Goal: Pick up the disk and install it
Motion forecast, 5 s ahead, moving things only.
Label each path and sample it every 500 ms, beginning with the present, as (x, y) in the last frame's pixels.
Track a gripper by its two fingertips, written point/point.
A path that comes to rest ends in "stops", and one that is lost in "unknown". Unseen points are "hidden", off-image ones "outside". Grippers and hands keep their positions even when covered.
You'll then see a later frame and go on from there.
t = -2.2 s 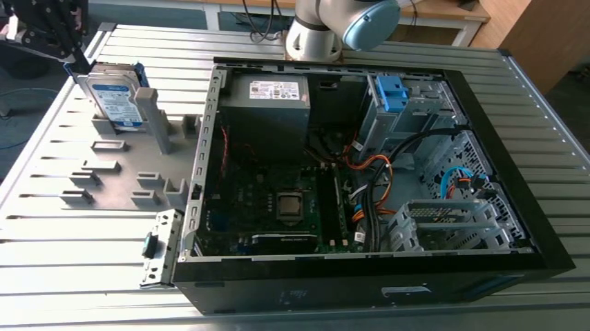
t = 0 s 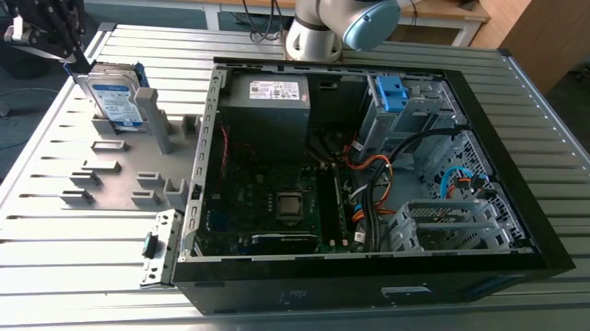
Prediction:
gripper: (83, 71)/(83, 72) (83, 71)/(83, 72) (83, 71)/(83, 72) (85, 69)/(81, 75) (88, 63)/(77, 79) (90, 60)/(74, 81) (90, 60)/(74, 81) (91, 59)/(76, 80) (93, 57)/(78, 78) (96, 55)/(82, 75) (99, 52)/(86, 72)

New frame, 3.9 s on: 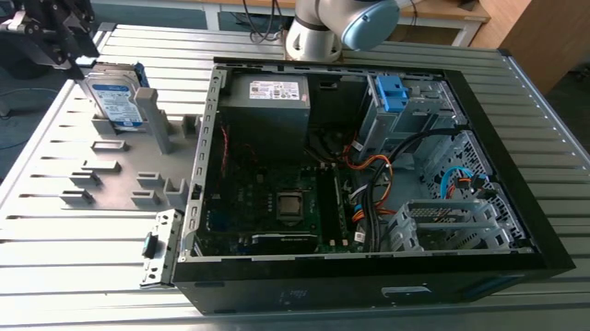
gripper: (92, 57)/(78, 78) (95, 56)/(81, 76) (99, 53)/(85, 72) (98, 53)/(84, 72) (100, 52)/(87, 71) (101, 54)/(89, 72) (101, 57)/(90, 76) (103, 61)/(92, 80) (105, 65)/(94, 84) (107, 69)/(96, 88) (108, 72)/(98, 91)

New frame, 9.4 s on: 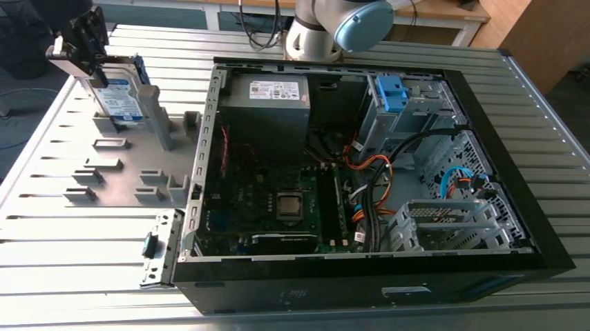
hard disk in blue caddy: (114, 90) (114, 89) (113, 88) (113, 87) (112, 85) (112, 84) (111, 83) stops
gripper: (107, 76)/(101, 86) (106, 73)/(100, 84) (105, 72)/(100, 82) (105, 71)/(100, 81) (105, 70)/(99, 81) (104, 69)/(99, 80) (104, 68)/(98, 79) stops

